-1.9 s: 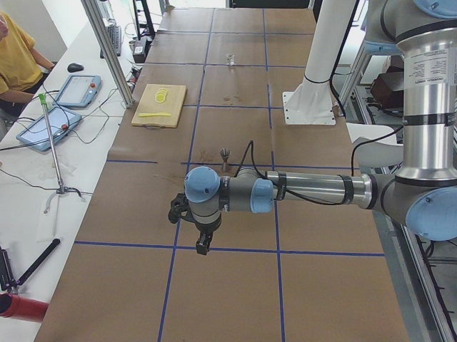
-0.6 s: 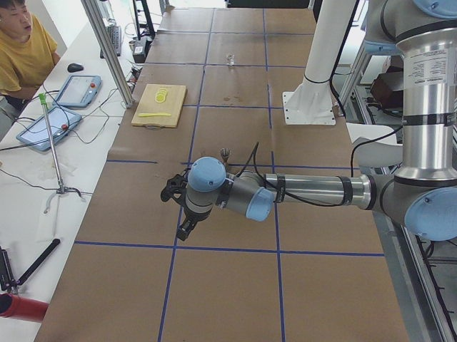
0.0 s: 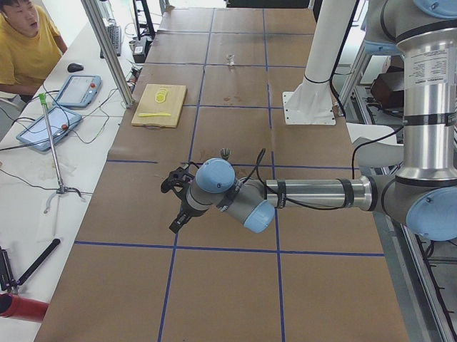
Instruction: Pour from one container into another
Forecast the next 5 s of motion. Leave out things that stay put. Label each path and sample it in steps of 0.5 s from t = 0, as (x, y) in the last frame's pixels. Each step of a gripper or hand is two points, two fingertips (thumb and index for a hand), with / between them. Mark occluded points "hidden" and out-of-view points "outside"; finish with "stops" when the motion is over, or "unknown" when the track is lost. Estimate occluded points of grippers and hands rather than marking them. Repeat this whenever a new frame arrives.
robot's left gripper: (176, 226)/(193, 207) (172, 204)/(191, 188) (183, 185)/(199, 169) (191, 172)/(204, 155) (197, 164)/(207, 147) (208, 159)/(216, 143) (219, 157)/(225, 142) (219, 161)/(226, 147) (219, 166)/(225, 151) (218, 165)/(223, 155) (220, 166)/(224, 157)

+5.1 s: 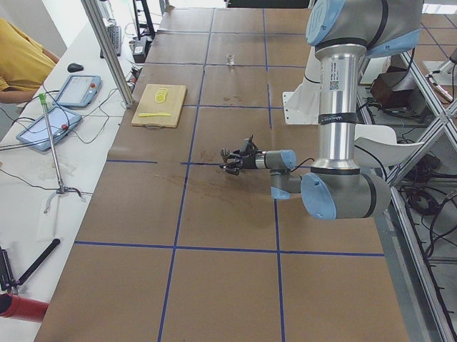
steel jigger: (225, 160) (225, 160) (225, 160) (225, 160) (225, 160) (225, 160) (225, 160) (226, 154) (226, 148) (227, 142) (228, 128)
robot's left gripper: (220, 166)/(224, 158) (222, 167)/(226, 159) (224, 167)/(227, 159) (222, 167)/(225, 159) (222, 166)/(225, 159) (222, 166)/(225, 159) (222, 165)/(224, 160) (223, 162)/(224, 158) (223, 156)/(224, 153) (224, 147)/(226, 144) (228, 129)/(231, 127)

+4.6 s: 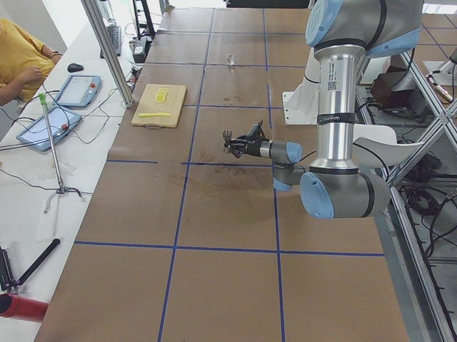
steel jigger: (227, 141) (228, 126) (226, 107) (218, 85) hidden hidden hidden hidden hidden hidden hidden
human hand on the left: (36, 68)/(44, 73) (43, 65)/(49, 71) (47, 63)/(53, 69) (46, 61)/(52, 68) (38, 52)/(44, 58) (29, 43)/(36, 49) outside outside outside outside outside
human hand on the right: (55, 61)/(58, 64) (53, 62)/(56, 66) (52, 63)/(55, 68) (52, 63)/(55, 68) (47, 66)/(51, 71) (43, 68)/(46, 74) (40, 72)/(42, 78) (37, 77)/(39, 83) stops
robot's left gripper: (224, 145)/(226, 142) (228, 127)/(231, 125) (223, 105)/(227, 105) (212, 87)/(216, 87) (213, 83)/(217, 83) (223, 82)/(226, 82) (225, 83)/(229, 83) stops
robot's right gripper: (228, 9)/(225, 4) (228, 9)/(225, 4) (228, 9)/(225, 4) (227, 9)/(225, 4) (227, 9)/(225, 3) (224, 8)/(223, 3) (225, 15)/(226, 11) (226, 31)/(228, 25) (230, 40)/(232, 33) (231, 46)/(232, 39) (231, 52)/(232, 44)

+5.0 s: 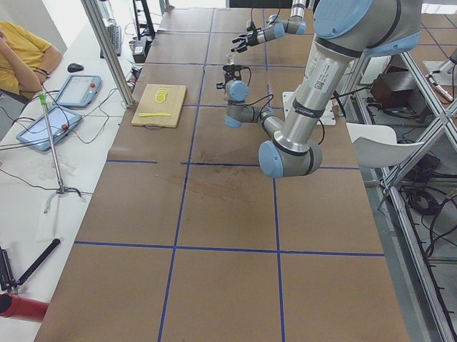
human hand on the left: outside outside (39, 41)/(48, 45) (49, 48)/(58, 52) (52, 52)/(59, 57) (54, 56)/(61, 61) (56, 60)/(63, 65) stops
human hand on the right: (36, 79)/(37, 85) (40, 67)/(39, 71) (44, 56)/(40, 58) (47, 60)/(43, 63) (50, 60)/(48, 64) (53, 60)/(52, 64) (56, 60)/(57, 65) (56, 60)/(58, 65) (57, 60)/(59, 65) (57, 61)/(60, 66) (58, 62)/(59, 69)
robot's right gripper: (231, 52)/(232, 43) (230, 58)/(231, 49) (229, 60)/(231, 51) (229, 63)/(230, 53) (229, 63)/(230, 54) (228, 63)/(230, 55) (228, 64)/(229, 56) (228, 64)/(229, 57) (227, 63)/(228, 58) (227, 61)/(227, 56) (224, 58)/(225, 53)

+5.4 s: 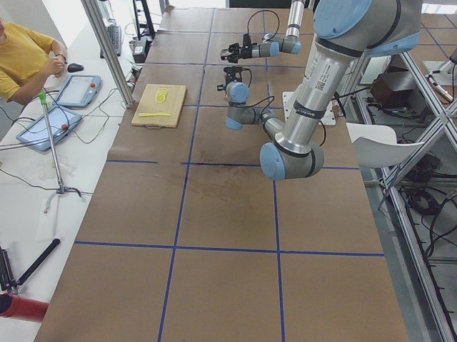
robot's right gripper: (221, 58)/(222, 53) (220, 57)/(220, 52) (221, 58)/(221, 52) (221, 61)/(220, 54) (221, 63)/(221, 56) (222, 65)/(222, 57) stops

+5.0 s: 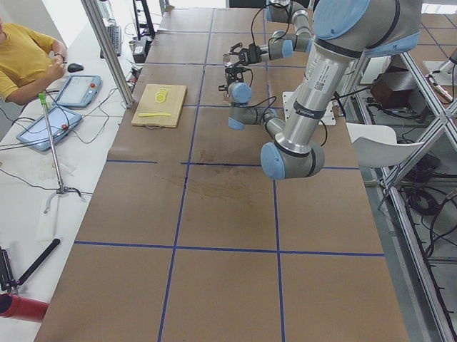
small clear glass cup: (227, 59) (227, 59) (227, 58) (227, 58) (228, 57) (229, 55) (227, 53) (225, 51) (221, 49) (219, 48) (217, 46)
robot's left gripper: (227, 87)/(231, 86) (227, 87)/(231, 86) (227, 86)/(231, 86) (227, 86)/(231, 86) (227, 86)/(231, 86) (227, 86)/(231, 86) (227, 87)/(231, 86) (227, 87)/(230, 86) (225, 87)/(228, 87) (222, 90)/(226, 90) (223, 99)/(227, 98)
robot's right gripper: (225, 67)/(223, 57) (225, 67)/(223, 57) (224, 66)/(223, 57) (224, 66)/(223, 57) (225, 64)/(223, 54) (228, 63)/(226, 54) (227, 61)/(225, 52) (222, 57)/(220, 48) (213, 50)/(212, 41) stops

